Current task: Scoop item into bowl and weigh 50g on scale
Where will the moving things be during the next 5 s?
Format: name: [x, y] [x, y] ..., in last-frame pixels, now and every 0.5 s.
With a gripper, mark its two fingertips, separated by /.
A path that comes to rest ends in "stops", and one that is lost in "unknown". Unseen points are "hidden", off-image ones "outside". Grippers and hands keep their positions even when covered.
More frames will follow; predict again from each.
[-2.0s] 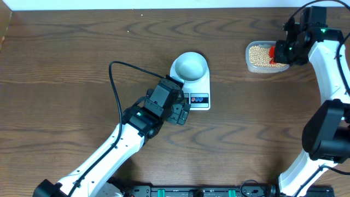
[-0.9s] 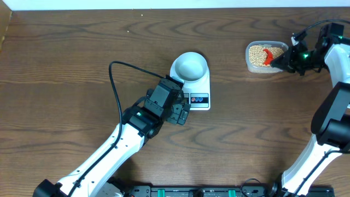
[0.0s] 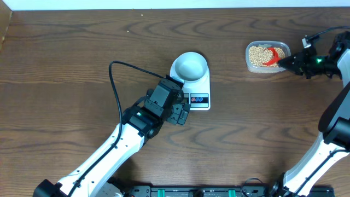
red measuring scoop: [271, 57] [273, 54] [279, 54] [260, 52] [241, 50] [223, 49] [213, 53] [203, 57] [195, 59] stops
robot's right gripper: [279, 63]/[279, 63] [282, 62]/[282, 62] [289, 63]/[289, 63] [284, 57]/[284, 57] [259, 54]/[259, 54] [229, 57]/[229, 57] [210, 63]/[210, 63] [204, 63]/[204, 63] [203, 63]/[203, 63] stops

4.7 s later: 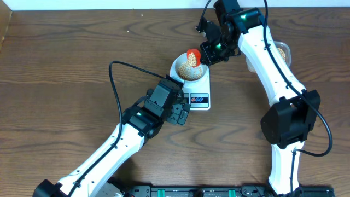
red measuring scoop: [195, 58] [192, 60] [192, 59] [191, 56] [204, 48] [219, 37] [247, 34] [265, 39] [270, 47] [271, 49] [272, 49]
robot's right gripper: [202, 61]/[202, 61] [200, 63]/[200, 63] [199, 63]/[199, 63] [198, 61]/[198, 61] [198, 58]/[198, 58] [216, 46]/[216, 46] [260, 37]/[260, 37] [273, 45]/[273, 45] [277, 51]/[277, 51] stops

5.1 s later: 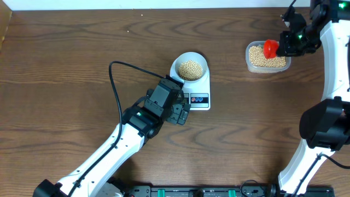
red measuring scoop: [272, 49] [274, 47] [276, 47] [279, 48] [281, 54] [275, 55] [266, 55] [269, 55] [269, 55] [278, 54] [262, 51]
robot's right gripper: [278, 53]/[278, 53] [280, 50]/[280, 50] [281, 50]/[281, 50] [285, 52]/[285, 52] [287, 60]/[287, 60] [279, 64]/[279, 64] [269, 59]/[269, 59] [276, 65]/[276, 65] [277, 62]/[277, 62] [289, 62]/[289, 62] [282, 59]/[282, 59]

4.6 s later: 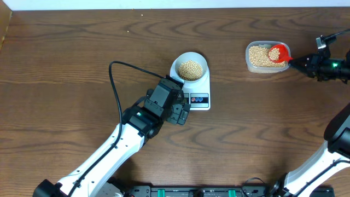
red measuring scoop: [280, 54] [258, 50] [235, 46] [213, 50] [208, 54] [208, 52] [205, 52] [199, 55] [195, 58] [194, 60] [193, 62]
robot's right gripper: [289, 63]/[289, 63] [277, 59]/[277, 59] [246, 54]/[246, 54] [225, 56]/[225, 56] [221, 58]/[221, 58] [219, 58]/[219, 58] [218, 57]/[218, 57] [211, 60]/[211, 60] [207, 63]/[207, 63] [207, 64]/[207, 64] [204, 66]/[204, 66]

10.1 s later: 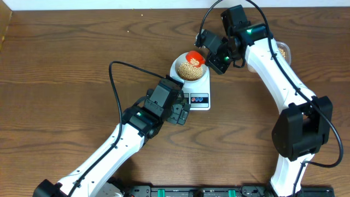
red measuring scoop: [195, 59] [193, 59] [191, 59] [191, 57] [192, 55] [195, 53] [203, 46] [232, 38] [259, 32] hidden hidden
robot's right gripper: [207, 63]/[207, 63] [207, 62]/[207, 62] [203, 63]/[203, 63] [205, 61]/[205, 61] [205, 61]/[205, 61] [209, 57]/[209, 57] [216, 52]/[216, 52] [239, 42]/[239, 42] [272, 45]/[272, 45] [279, 50]/[279, 50] [278, 51]/[278, 51]

